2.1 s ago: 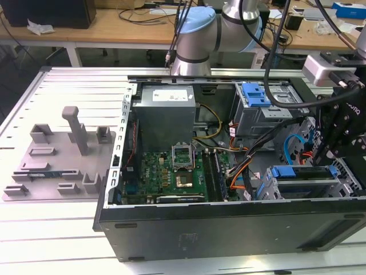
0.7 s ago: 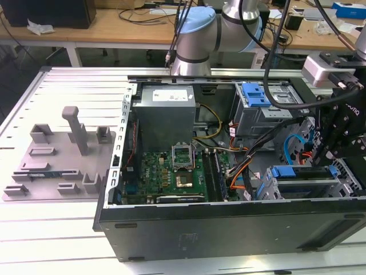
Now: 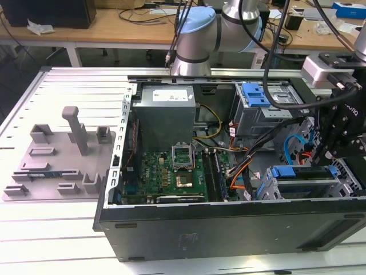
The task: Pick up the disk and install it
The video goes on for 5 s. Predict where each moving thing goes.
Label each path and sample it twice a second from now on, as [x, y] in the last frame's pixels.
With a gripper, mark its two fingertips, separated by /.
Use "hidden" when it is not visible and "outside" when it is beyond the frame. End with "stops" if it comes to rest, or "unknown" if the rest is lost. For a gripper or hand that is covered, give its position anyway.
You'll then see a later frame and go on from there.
gripper: [321, 153]/[323, 156] [320, 154]/[322, 157] [320, 155]/[322, 158] [320, 156]/[322, 159] [319, 157]/[321, 160] [318, 158]/[320, 161] [320, 154]/[324, 159] [324, 148]/[328, 154] [329, 140]/[334, 146] stops

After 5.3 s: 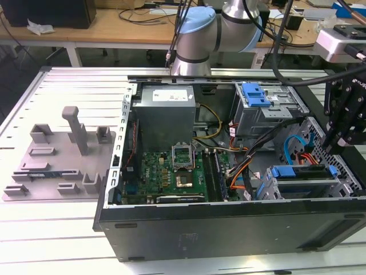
gripper: [330, 139]/[335, 145] [330, 139]/[335, 145] [330, 138]/[334, 144] [326, 132]/[333, 141] [319, 130]/[327, 140] [312, 132]/[320, 143] [311, 135]/[319, 145] [310, 136]/[318, 146] [310, 136]/[318, 147] [312, 139]/[317, 146] [312, 141]/[315, 146]

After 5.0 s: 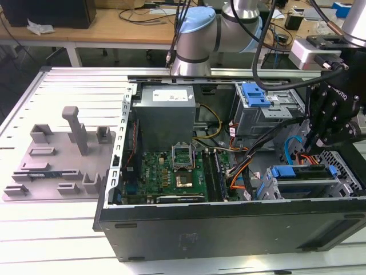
gripper: [312, 141]/[315, 146] [313, 143]/[314, 145] [311, 143]/[313, 145] [312, 144]/[314, 146] [316, 148]/[318, 151] [315, 148]/[317, 150] [315, 149]/[317, 151] stops

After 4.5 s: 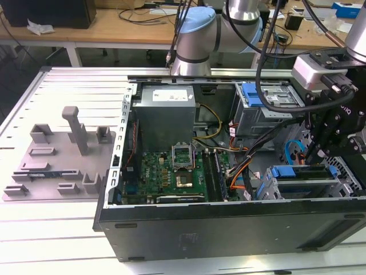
gripper: [314, 151]/[316, 154] [314, 151]/[316, 154] [314, 152]/[315, 155] [313, 153]/[315, 155] [313, 153]/[315, 156] [313, 153]/[315, 156] [312, 154]/[314, 157] [312, 155]/[314, 157] [312, 156]/[314, 158] [311, 157]/[313, 160] [310, 158]/[312, 161]

